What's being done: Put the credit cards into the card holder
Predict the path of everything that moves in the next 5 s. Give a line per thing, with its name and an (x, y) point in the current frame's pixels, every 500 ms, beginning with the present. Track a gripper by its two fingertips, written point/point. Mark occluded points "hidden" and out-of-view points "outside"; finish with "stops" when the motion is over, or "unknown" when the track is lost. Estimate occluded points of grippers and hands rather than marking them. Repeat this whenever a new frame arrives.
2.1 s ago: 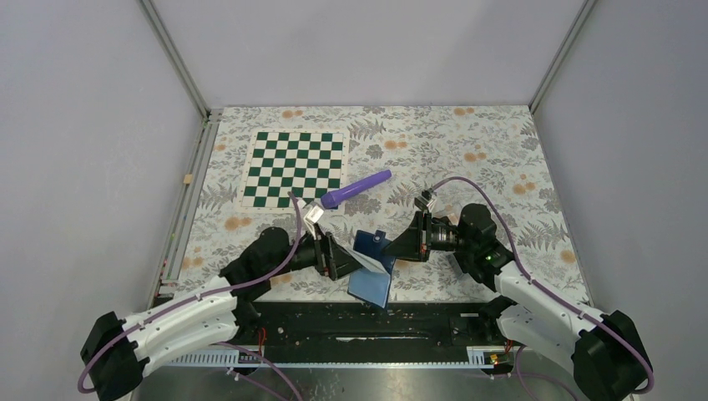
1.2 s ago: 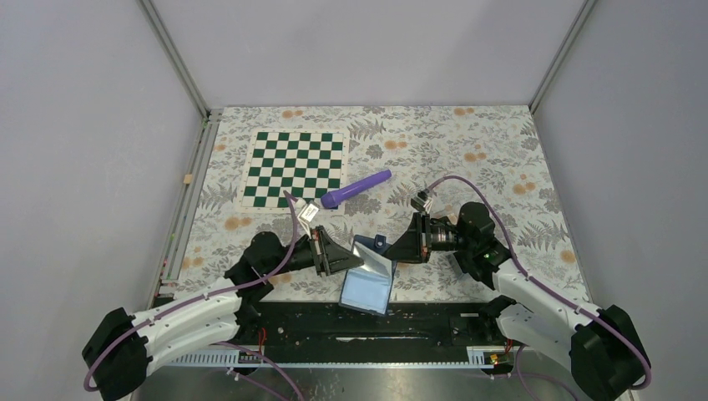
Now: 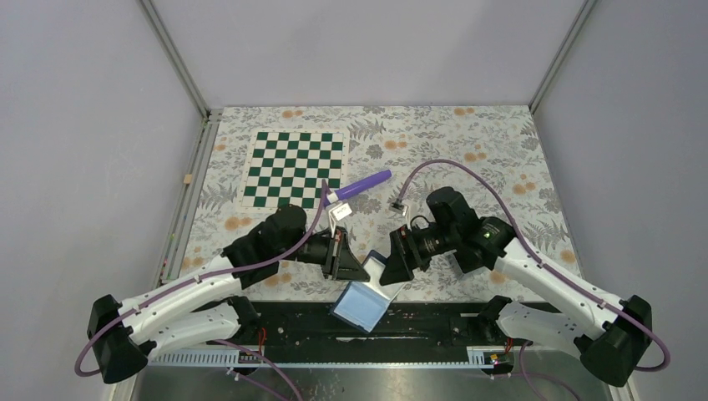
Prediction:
blue card holder: (368, 291) (367, 291) (374, 262) (376, 255) (378, 264) (385, 271) (389, 275) (394, 280) stops
clear plastic card box: (456, 241) (456, 241) (456, 241) (456, 241) hidden (456, 241) (456, 241) (456, 241) (452, 238) (447, 234) (437, 230)
black credit card: (466, 259) (466, 259) (466, 259) (466, 259) hidden hidden hidden hidden hidden (456, 250) (446, 243)
stack of black cards: (466, 260) (466, 260) (466, 260) (466, 260) hidden hidden hidden hidden hidden (456, 253) (445, 245)
robot's left gripper: (370, 276)/(370, 276) (365, 271)/(372, 280) (344, 259)/(360, 273) (324, 239)/(349, 248) (295, 232)/(322, 230) (307, 235)/(334, 234) (309, 235)/(336, 235) (314, 240)/(343, 240) (328, 246)/(355, 248) stops
robot's right gripper: (380, 281)/(390, 272) (377, 281)/(377, 281) (376, 259)/(376, 259) (376, 251)/(376, 251) (382, 256)/(382, 256) (397, 270)/(397, 270) (402, 271)/(419, 282) (429, 257)/(453, 268) (467, 253)/(483, 270) (466, 272)/(469, 275) (463, 258)/(463, 258)

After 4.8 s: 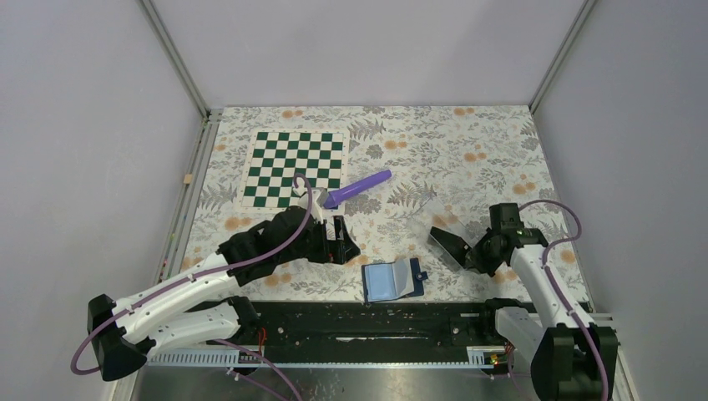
clear plastic card box: (446, 236) (419, 216) (394, 230) (393, 230) (393, 230) (393, 228) (393, 227) stops
black credit card: (452, 251) (434, 226) (412, 229) (412, 229) (412, 229) (412, 228) (412, 227) (411, 221) (406, 203) (401, 185) (376, 231)
stack of black cards: (451, 254) (433, 228) (412, 231) (412, 231) (412, 231) (412, 229) stops
robot's left gripper: (332, 248)/(359, 250) (330, 251)/(356, 254) (330, 249)/(358, 253) (360, 226)/(385, 227) (384, 221)/(401, 220) (391, 222)/(405, 220) (399, 223)/(409, 221) (404, 218)/(413, 216) (409, 224)/(410, 224) (397, 193)/(398, 193) (341, 235)/(341, 236)
robot's right gripper: (465, 267)/(465, 267) (449, 240)/(449, 240) (425, 235)/(432, 237) (418, 230)/(436, 233) (421, 227)/(437, 231) (424, 228)/(429, 229) (426, 229)/(428, 229) (425, 228)/(428, 229) (423, 228)/(429, 230) (418, 206)/(445, 211) (412, 223)/(435, 222)

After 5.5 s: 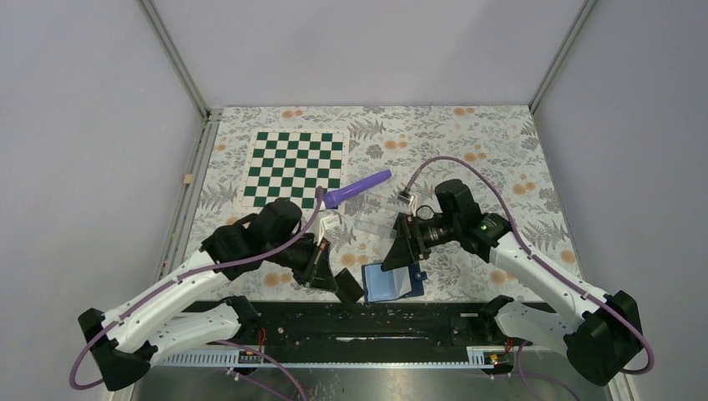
clear plastic card box: (392, 222) (392, 222) (392, 222) (392, 222) (392, 222) (393, 220) (397, 213) (402, 203) stops
black credit card: (347, 286) (352, 289) (356, 292) (362, 290) (392, 262) (429, 247) (428, 252) (417, 257) (391, 265) (388, 260) (403, 267)
stack of black cards: (408, 226) (408, 226) (408, 226) (408, 226) (408, 226) (409, 225) (412, 221) (418, 212) stops
robot's left gripper: (338, 288)/(338, 288) (345, 295)/(346, 295) (347, 294)/(347, 294) (348, 284)/(353, 293) (349, 262)/(363, 260) (370, 235)/(381, 235) (396, 231)/(409, 232) (399, 226)/(413, 226) (350, 253)/(362, 253) (356, 272)/(363, 271) (369, 270)/(371, 270)
robot's right gripper: (381, 268)/(388, 264) (363, 283)/(364, 280) (360, 293)/(360, 291) (359, 291)/(359, 291) (396, 251)/(396, 251) (435, 246)/(435, 246) (429, 252)/(429, 252) (420, 256)/(420, 256) (390, 263)/(390, 263) (390, 260)/(390, 260) (404, 267)/(404, 267)

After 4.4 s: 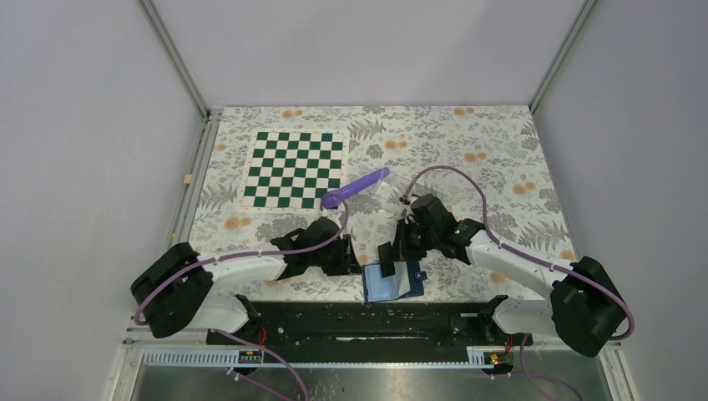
blue card holder: (394, 280) (397, 282) (397, 284) (392, 284) (387, 283) (385, 283) (384, 284) stops
black credit card: (386, 259) (401, 267) (403, 269) (398, 268) (389, 266) (387, 270) (388, 276) (388, 279) (382, 273) (378, 265) (377, 266)
robot's left gripper: (354, 271)/(361, 270) (368, 270)/(372, 270) (370, 270)/(370, 270) (365, 271)/(365, 271) (355, 273)/(355, 272) (353, 274)/(353, 273) (353, 273)/(353, 273) (355, 273)/(355, 273) (348, 273)/(349, 273) (338, 275)/(349, 272) (348, 280)/(351, 279)
robot's right gripper: (387, 259)/(387, 259) (402, 267)/(402, 267) (406, 269)/(406, 269) (401, 268)/(401, 268) (389, 265)/(389, 265) (388, 267)/(388, 267) (391, 275)/(391, 275) (389, 279)/(389, 279) (383, 274)/(383, 274) (379, 265)/(379, 265) (379, 266)/(379, 266)

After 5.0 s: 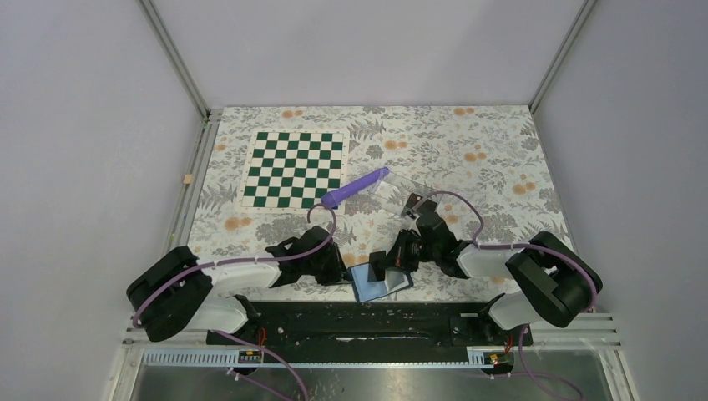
black credit card: (377, 266) (381, 270) (384, 275) (385, 279) (381, 281) (379, 281) (378, 280) (377, 282) (375, 283) (372, 284) (378, 285)
robot's left gripper: (350, 280)/(352, 280) (352, 281)/(352, 281) (355, 279)/(355, 279) (356, 278)/(356, 278) (357, 277)/(357, 277) (357, 277)/(357, 277) (357, 277)/(358, 277) (357, 277)/(358, 277) (357, 277)/(358, 277) (354, 277)/(354, 277) (337, 274)/(350, 272)
robot's right gripper: (379, 266)/(379, 266) (381, 270)/(381, 270) (384, 275)/(384, 275) (388, 279)/(388, 279) (385, 282)/(385, 282) (381, 280)/(381, 280) (381, 278)/(381, 278) (377, 280)/(382, 282) (375, 282)/(387, 284) (371, 284)/(378, 285) (378, 284)/(396, 285)

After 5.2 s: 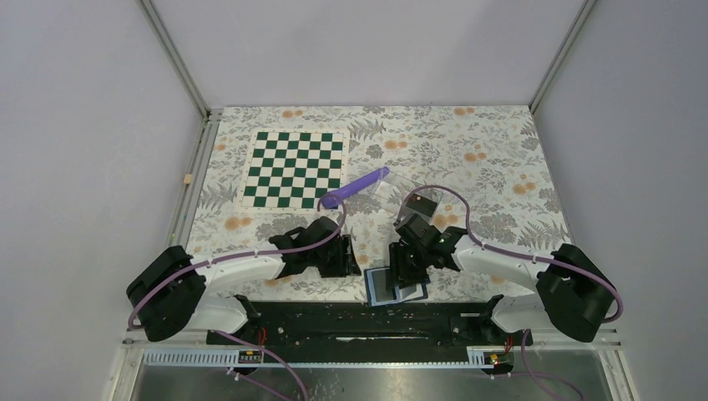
robot's left gripper: (348, 274)/(360, 272) (370, 280)/(378, 278) (371, 279)/(378, 278) (376, 274)/(382, 274) (371, 282)/(377, 281) (371, 279)/(380, 279) (371, 278)/(379, 279) (366, 278)/(377, 278) (372, 272)/(381, 273) (372, 278)/(381, 279) (383, 276)/(388, 276)

